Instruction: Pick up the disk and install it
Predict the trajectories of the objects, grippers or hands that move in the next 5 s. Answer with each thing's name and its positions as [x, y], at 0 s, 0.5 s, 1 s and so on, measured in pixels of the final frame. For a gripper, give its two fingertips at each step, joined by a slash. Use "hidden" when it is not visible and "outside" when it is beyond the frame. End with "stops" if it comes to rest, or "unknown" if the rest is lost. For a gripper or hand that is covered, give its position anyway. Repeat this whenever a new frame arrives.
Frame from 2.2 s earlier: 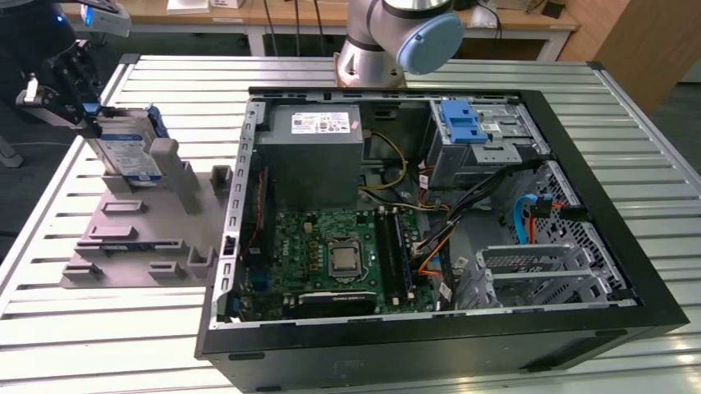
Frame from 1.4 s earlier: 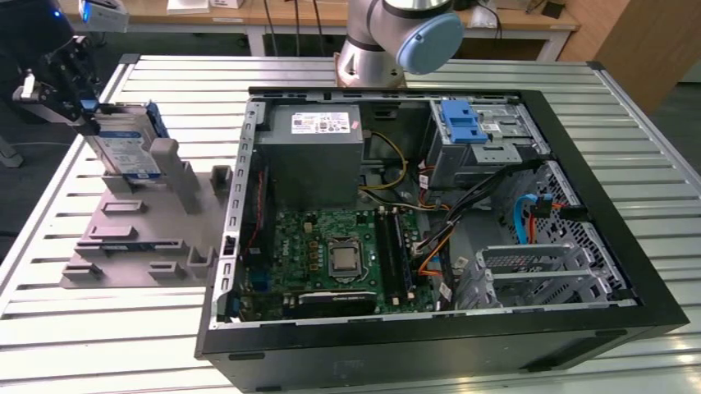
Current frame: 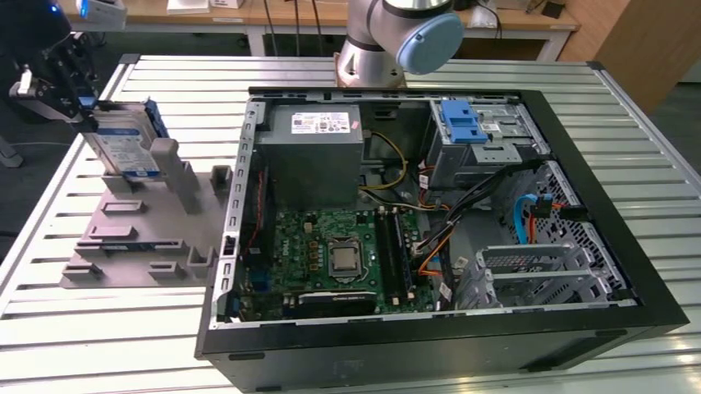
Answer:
hard drive in blue caddy: [128, 140] [127, 139] [126, 137] [125, 136] [124, 134] [123, 131] [122, 129] stops
black robot gripper: [91, 130]/[95, 117] [90, 128]/[94, 115] [89, 127]/[93, 113] [88, 125]/[92, 112] [87, 121]/[91, 108] [85, 120]/[89, 107] [83, 117]/[88, 104] stops

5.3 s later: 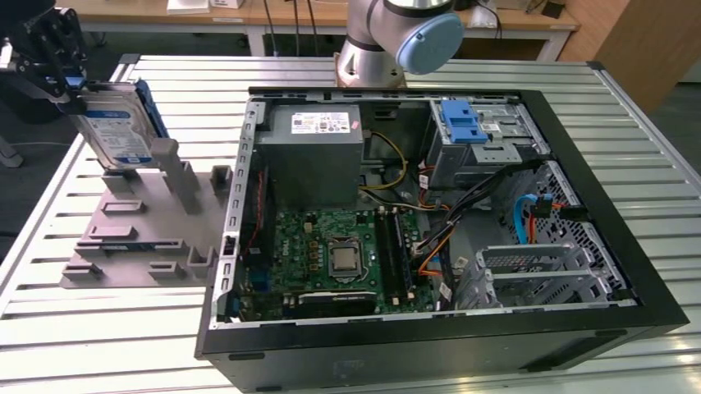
hard drive in blue caddy: [119, 125] [119, 124] [118, 123] [118, 121] [117, 119] [116, 117] [115, 116] [115, 114] stops
black robot gripper: [80, 112]/[84, 98] [79, 110]/[84, 97] [79, 108]/[83, 95] [77, 107]/[82, 94] [76, 105]/[80, 92] [74, 103]/[79, 90] [73, 101]/[78, 88] [72, 99]/[76, 86] stops

